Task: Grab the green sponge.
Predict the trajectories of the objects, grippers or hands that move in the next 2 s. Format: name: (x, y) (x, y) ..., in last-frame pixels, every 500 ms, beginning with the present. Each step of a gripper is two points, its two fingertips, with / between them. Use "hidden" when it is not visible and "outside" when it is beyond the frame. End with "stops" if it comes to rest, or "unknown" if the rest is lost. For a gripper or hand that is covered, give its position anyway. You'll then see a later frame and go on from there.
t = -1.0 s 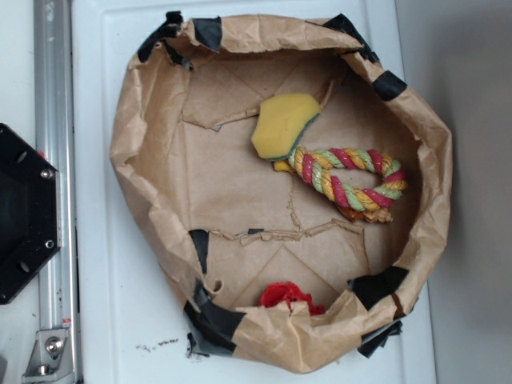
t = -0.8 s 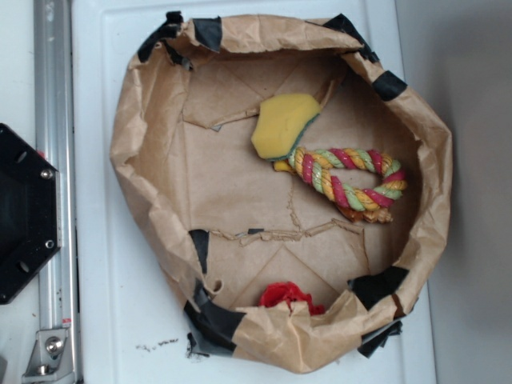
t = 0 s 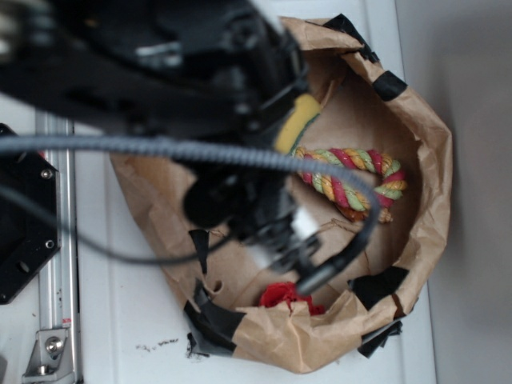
yellow and green sponge: (285, 126) (285, 126) (281, 125) (277, 147) (273, 170)
black robot gripper: (274, 236)/(210, 152) (307, 178)/(236, 116) (302, 150)/(241, 99) (296, 180)/(256, 119) (289, 210)/(271, 139)

